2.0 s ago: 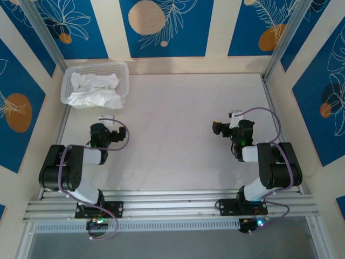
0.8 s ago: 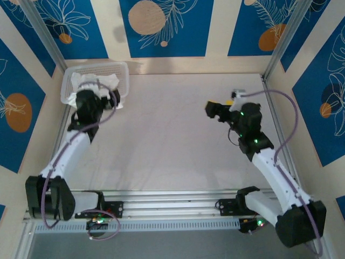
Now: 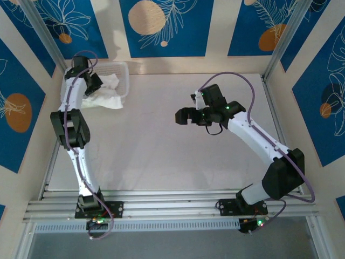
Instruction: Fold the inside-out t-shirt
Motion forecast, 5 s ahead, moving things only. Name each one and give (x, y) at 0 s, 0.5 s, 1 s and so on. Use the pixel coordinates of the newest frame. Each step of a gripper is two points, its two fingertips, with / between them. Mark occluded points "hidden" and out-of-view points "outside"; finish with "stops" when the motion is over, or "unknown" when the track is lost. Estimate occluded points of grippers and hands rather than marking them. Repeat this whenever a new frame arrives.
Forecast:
white t-shirt: (95, 92) (134, 110) (173, 127) (189, 134) (190, 135) (191, 135) (195, 125) (201, 110) (189, 99) (169, 117) (166, 120)
robot's left gripper: (97, 88)/(97, 87) (122, 27)/(122, 27) (152, 74)/(157, 73) (157, 111)/(168, 111) (165, 133)/(174, 135) (170, 121)/(170, 121) (131, 46)/(131, 46) (121, 32)/(121, 32) (138, 27)/(138, 27) (136, 49)/(153, 48) (160, 115)/(169, 135)
robot's right gripper: (177, 119)/(194, 120) (195, 98)/(210, 104) (209, 101)/(222, 110) (211, 119)/(225, 128) (209, 131)/(218, 138) (213, 128)/(213, 128) (247, 73)/(247, 73) (262, 51)/(263, 51) (223, 43)/(224, 43) (218, 52)/(234, 57) (203, 139)/(214, 146)

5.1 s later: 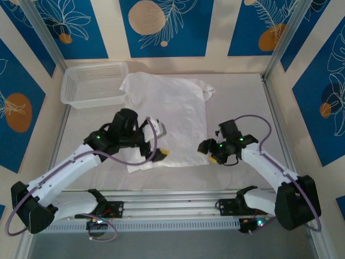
white t-shirt: (166, 120) (166, 120) (166, 120) (166, 120) (166, 118) (167, 117) (168, 115) (170, 114) (173, 112) (176, 109) (181, 105)
robot's left gripper: (162, 130)/(168, 150) (155, 142)/(158, 163) (153, 140)/(156, 161) (152, 140)/(156, 162) (161, 142)/(166, 161) (159, 135)/(161, 138) (166, 120)/(166, 120) (165, 121)/(165, 121) (178, 101)/(179, 101) (190, 73)/(191, 73) (205, 64)/(206, 64)
robot's right gripper: (199, 151)/(210, 157) (165, 161)/(179, 157) (167, 167)/(172, 163) (171, 163)/(171, 163) (172, 142)/(173, 142) (176, 141)/(176, 141) (166, 155)/(166, 155) (172, 127)/(172, 127) (172, 112)/(172, 112) (168, 114)/(168, 114) (166, 103)/(166, 103)

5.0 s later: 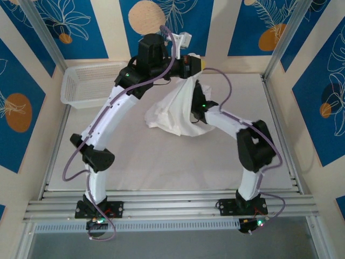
white t-shirt: (181, 105) (181, 100) (182, 97) (177, 103) (175, 112) (178, 128) (180, 133) (178, 132) (173, 131) (164, 133) (166, 134)
robot's left gripper: (205, 65)/(205, 65) (218, 66)/(219, 66) (228, 78)/(228, 78) (217, 83)/(217, 83) (193, 84)/(193, 84) (142, 115)/(142, 115) (150, 102)/(163, 101) (173, 126)/(176, 125) (168, 96)/(168, 96) (172, 103)/(172, 103) (163, 100)/(163, 100)
robot's right gripper: (166, 102)/(166, 102) (165, 119)/(166, 120) (163, 106)/(168, 108) (165, 114)/(179, 111) (172, 121)/(172, 121) (186, 98)/(186, 98) (186, 97)/(186, 97) (192, 94)/(192, 94) (204, 139)/(207, 141) (181, 123)/(189, 119) (180, 116)/(180, 116)

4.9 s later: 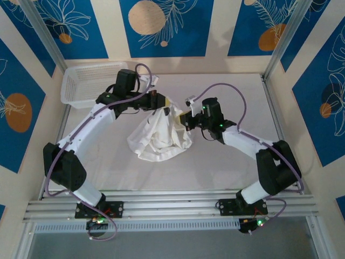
white t-shirt: (162, 133) (183, 140) (185, 141) (183, 137) (180, 135) (175, 132) (163, 124) (161, 125) (163, 128) (165, 134) (167, 141)
robot's left gripper: (168, 103)/(168, 103) (153, 101)/(163, 99) (173, 113)/(181, 121) (184, 115)/(184, 115) (182, 106)/(183, 106) (179, 102)/(179, 102) (165, 93)/(165, 93) (166, 97)/(166, 97) (151, 103)/(157, 103) (144, 126)/(155, 122) (147, 135)/(158, 130)
robot's right gripper: (180, 116)/(180, 116) (190, 101)/(190, 101) (190, 101)/(190, 102) (187, 101)/(187, 101) (203, 110)/(210, 111) (191, 119)/(199, 120) (190, 131)/(200, 127) (178, 112)/(180, 111) (184, 110)/(184, 110) (159, 136)/(159, 135) (164, 140)/(165, 140)

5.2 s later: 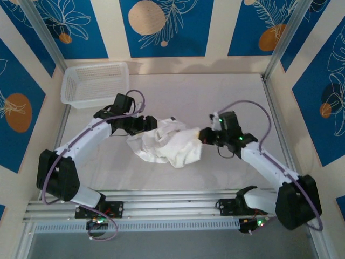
white t-shirt: (167, 143) (167, 142) (166, 138) (166, 125) (164, 127) (163, 127) (165, 129) (172, 134) stops
robot's left gripper: (145, 131)/(157, 127) (167, 128)/(181, 132) (162, 100)/(162, 100) (160, 91)/(160, 91) (160, 95)/(160, 95) (160, 94)/(160, 94) (149, 103)/(149, 103) (154, 115)/(162, 120) (167, 109)/(170, 111) (171, 104)/(171, 104) (173, 103)/(173, 103)
robot's right gripper: (198, 135)/(198, 135) (197, 140)/(197, 140) (203, 139)/(203, 139) (208, 137)/(208, 137) (178, 122)/(186, 124) (173, 117)/(175, 118) (183, 110)/(183, 110) (182, 109)/(183, 109) (179, 110)/(179, 110) (193, 109)/(197, 110) (171, 113)/(181, 110)

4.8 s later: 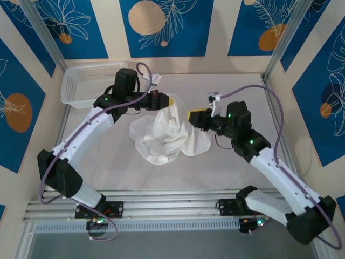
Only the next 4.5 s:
white t-shirt: (170, 132) (170, 133) (171, 137) (172, 138) (172, 138) (171, 137) (172, 138) stops
robot's left gripper: (173, 103)/(173, 103) (170, 102)/(170, 102) (156, 109)/(164, 109) (165, 113)/(172, 118) (171, 105)/(171, 105) (172, 102)/(172, 102) (172, 106)/(172, 106) (158, 105)/(164, 106) (173, 122)/(180, 124) (175, 130)/(175, 130)
robot's right gripper: (188, 112)/(193, 111) (181, 114)/(182, 114) (178, 116)/(178, 116) (179, 115)/(179, 115) (188, 116)/(189, 116) (183, 121)/(188, 116) (176, 106)/(176, 106) (181, 113)/(181, 113) (186, 109)/(186, 109) (193, 107)/(193, 108)

